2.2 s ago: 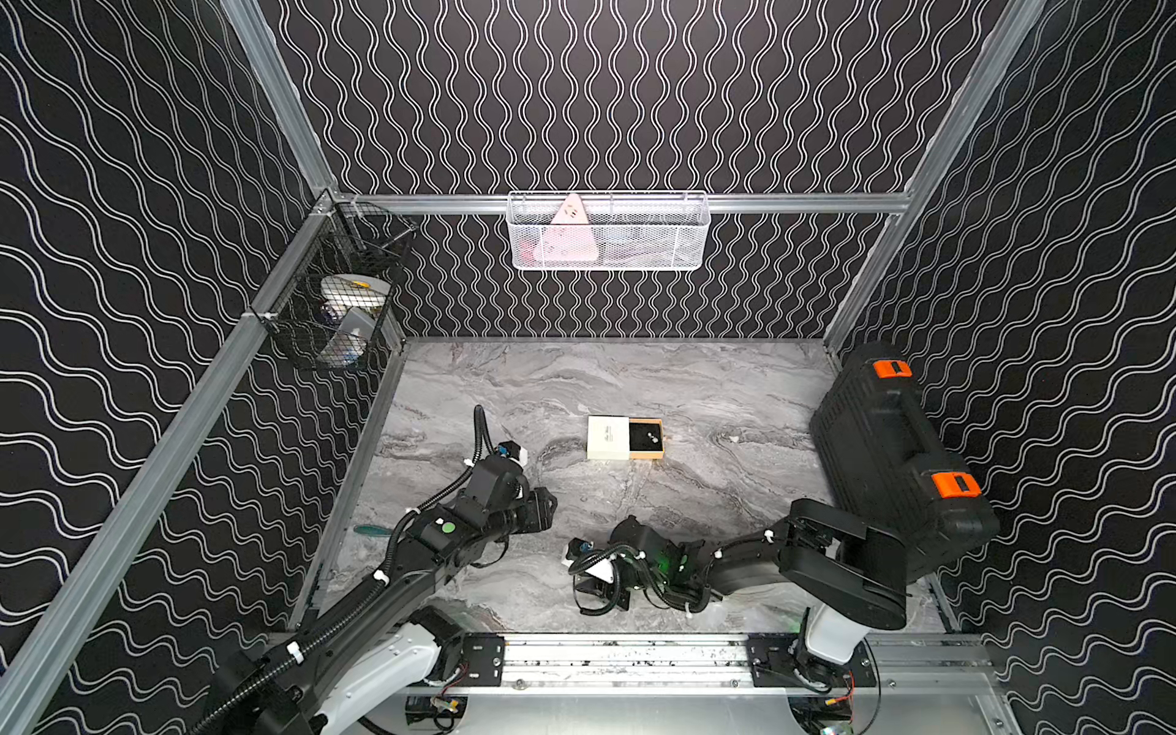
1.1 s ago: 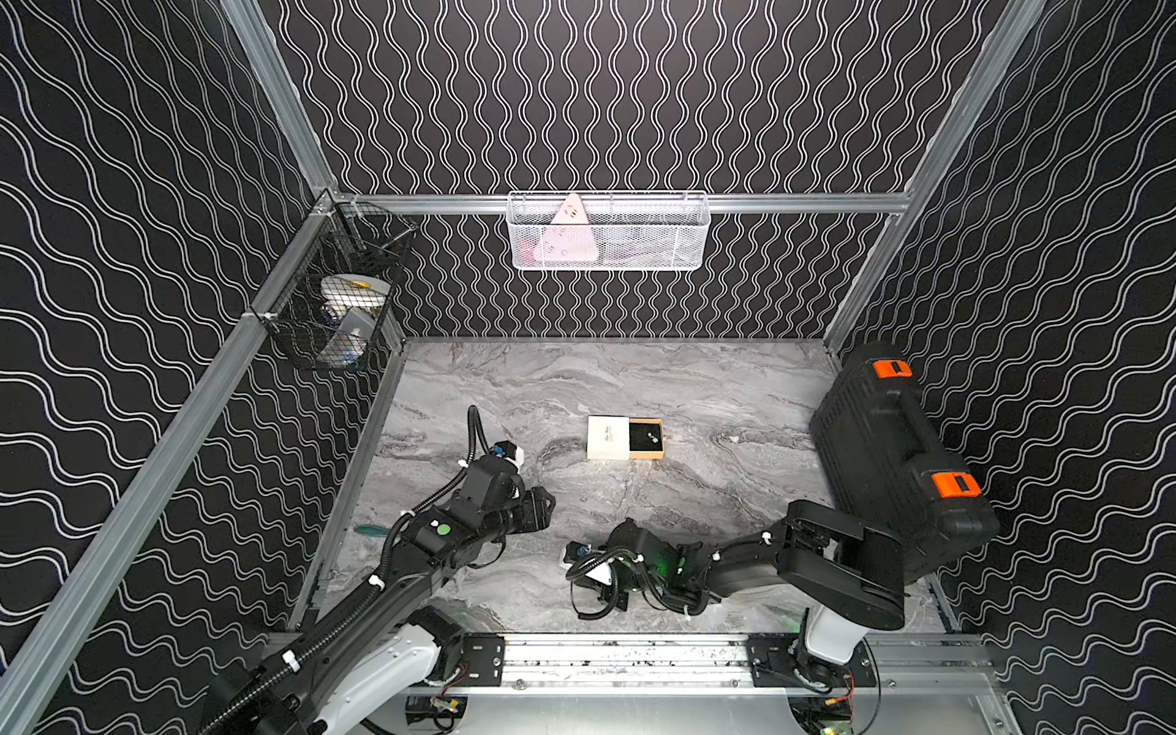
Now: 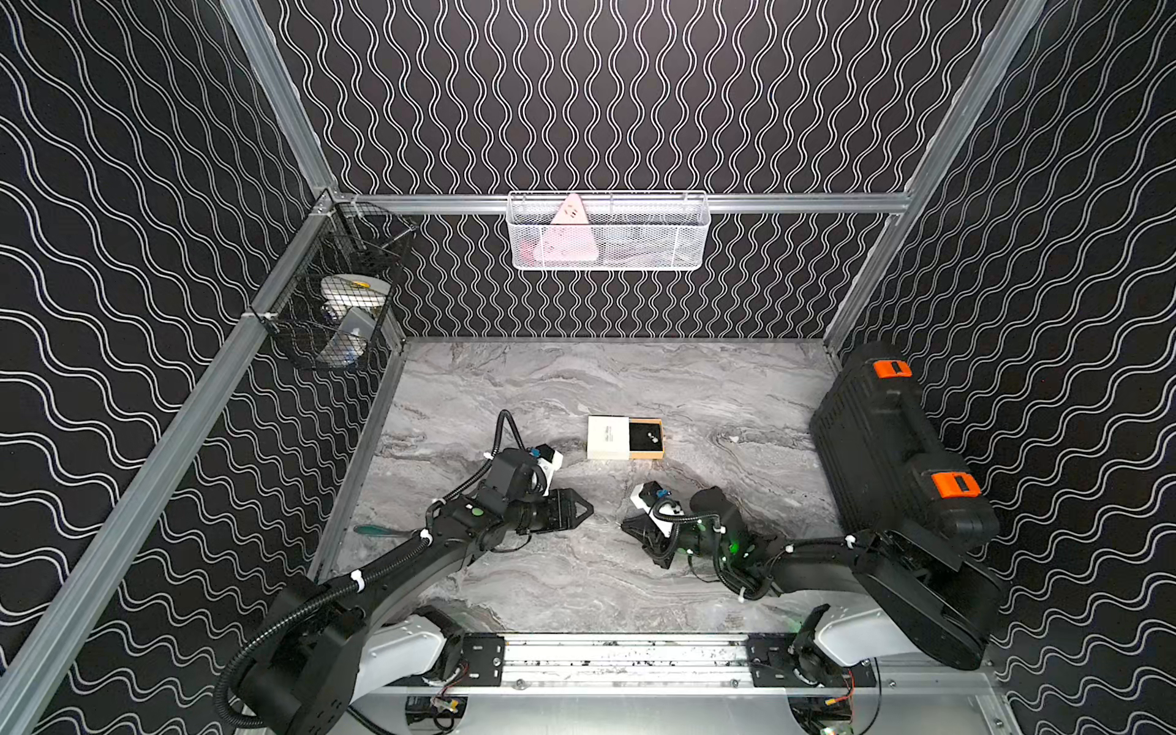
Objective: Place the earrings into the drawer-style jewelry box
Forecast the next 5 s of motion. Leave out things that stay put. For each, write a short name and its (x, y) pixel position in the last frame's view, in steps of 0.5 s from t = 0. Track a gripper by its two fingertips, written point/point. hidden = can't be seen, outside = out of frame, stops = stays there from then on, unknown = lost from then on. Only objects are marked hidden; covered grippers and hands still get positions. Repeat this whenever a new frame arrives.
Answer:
small silver earring: (621, 526) (622, 512) (624, 509) (623, 506) (623, 505) (625, 500) (635, 472) (641, 446) stops
robot's left gripper: (573, 513)/(593, 510) (590, 506)/(605, 503) (611, 492)/(618, 489) (619, 503)/(625, 500) (621, 505)/(623, 504) (623, 502)/(623, 501) (629, 472)/(629, 472) (638, 447)/(638, 446) stops
robot's right gripper: (623, 526)/(624, 524) (624, 511)/(625, 509) (626, 509)/(627, 506) (625, 507)/(626, 505) (626, 507)/(626, 505) (631, 507)/(638, 491) (656, 486)/(664, 468) (655, 467)/(662, 452) (648, 461)/(654, 447) (641, 455)/(644, 444) (640, 454)/(642, 445)

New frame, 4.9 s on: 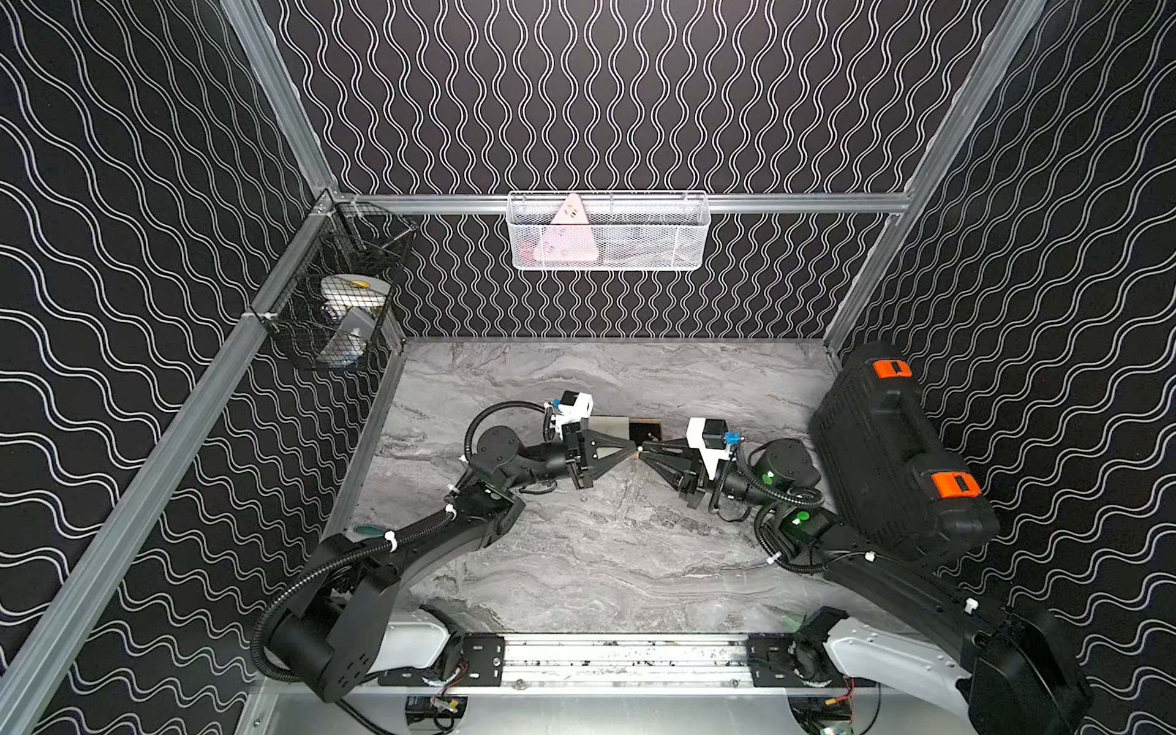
robot's left gripper: (634, 447)/(634, 446) (633, 446)/(633, 446) (633, 447)/(633, 446) (633, 447)/(633, 447) (633, 450)/(632, 445) (559, 414)/(571, 399) (531, 454)/(554, 442) (521, 460)/(547, 449) stops
robot's right gripper: (640, 454)/(643, 445) (638, 454)/(640, 446) (637, 454)/(640, 445) (637, 452)/(639, 445) (638, 451)/(639, 448) (649, 433)/(650, 431) (648, 444)/(650, 443) (643, 439)/(645, 438) (639, 434)/(641, 434) (655, 434)/(657, 433) (651, 429)/(653, 429)

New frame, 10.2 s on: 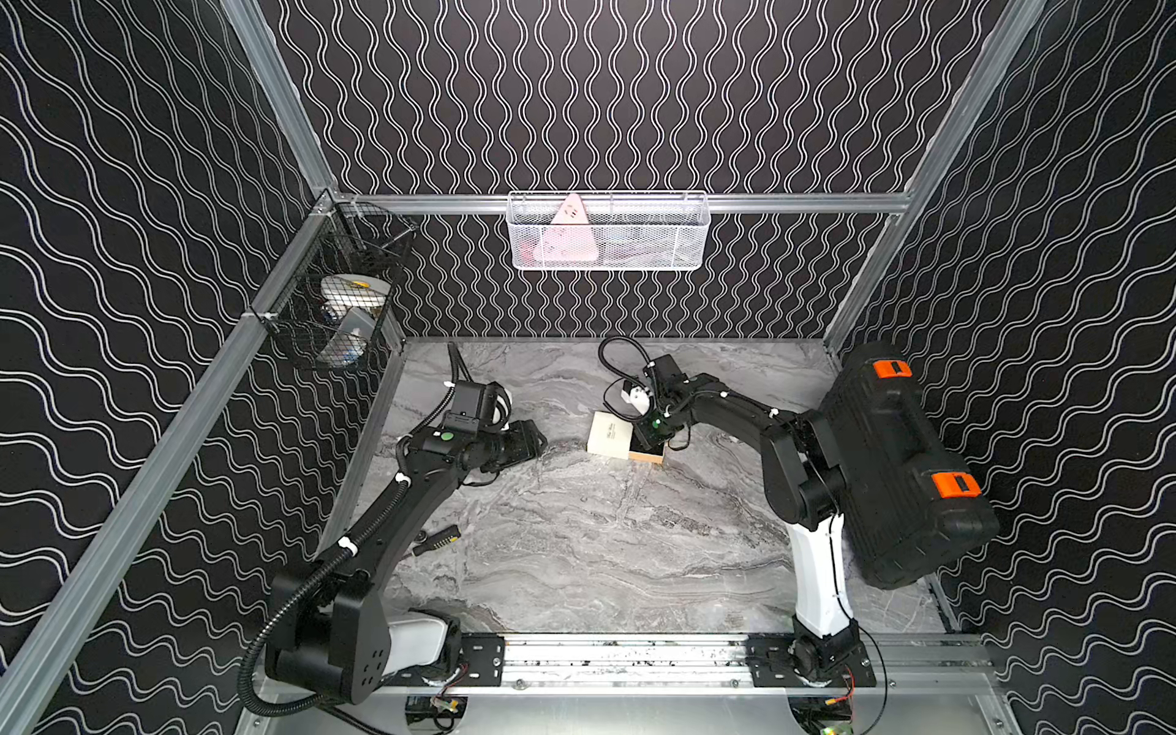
robot's left gripper: (520, 451)/(547, 442) (520, 451)/(547, 442) (520, 451)/(547, 442) (536, 440)/(566, 430) (566, 430)/(603, 420) (580, 433)/(615, 423) (593, 437)/(626, 428) (597, 441)/(629, 431) (599, 441)/(630, 431) (596, 431)/(629, 421) (524, 406)/(567, 399)
robot's right gripper: (638, 440)/(639, 439) (635, 437)/(642, 434) (637, 434)/(641, 432) (660, 421)/(670, 419) (677, 423)/(692, 430) (666, 427)/(677, 437) (648, 423)/(657, 432) (638, 422)/(647, 431) (632, 422)/(641, 431) (638, 414)/(648, 423) (692, 397)/(711, 405)

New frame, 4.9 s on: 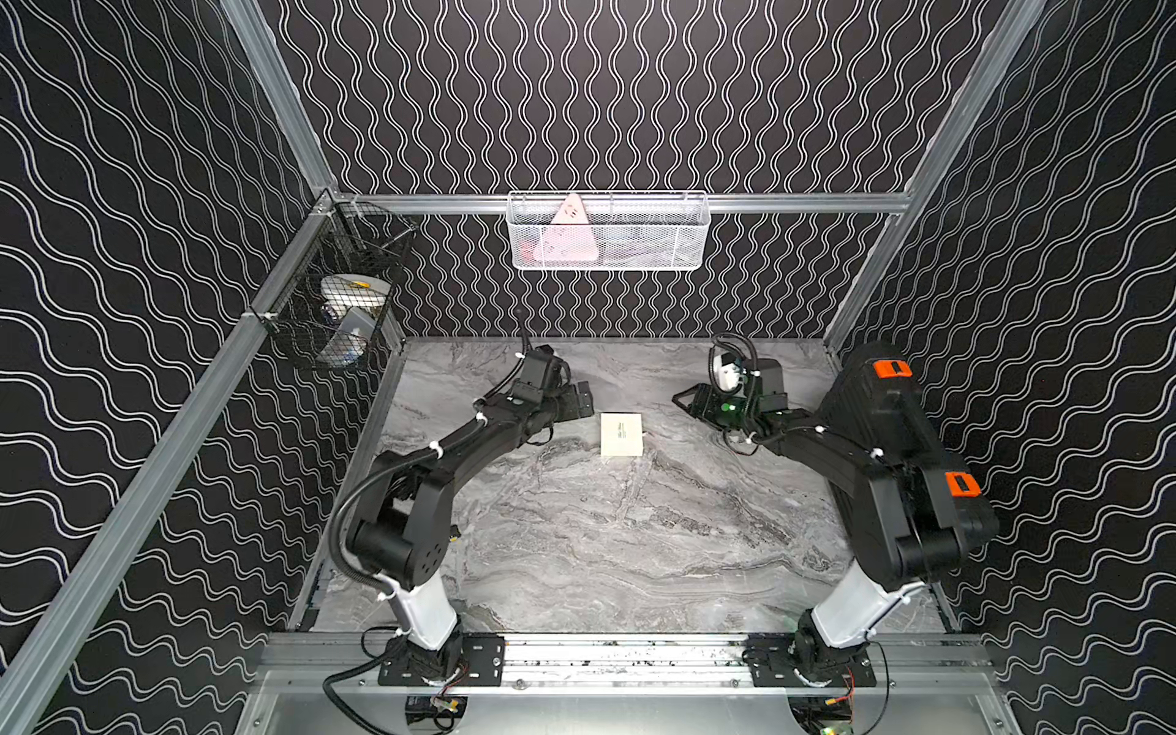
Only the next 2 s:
robot's left gripper: (550, 405)/(591, 397) (456, 445)/(503, 434) (442, 449)/(487, 441) (458, 448)/(502, 446) (459, 444)/(503, 443)
robot's right gripper: (674, 399)/(688, 407) (741, 420)/(782, 433) (779, 442)/(821, 461) (762, 444)/(803, 456) (759, 438)/(801, 448)

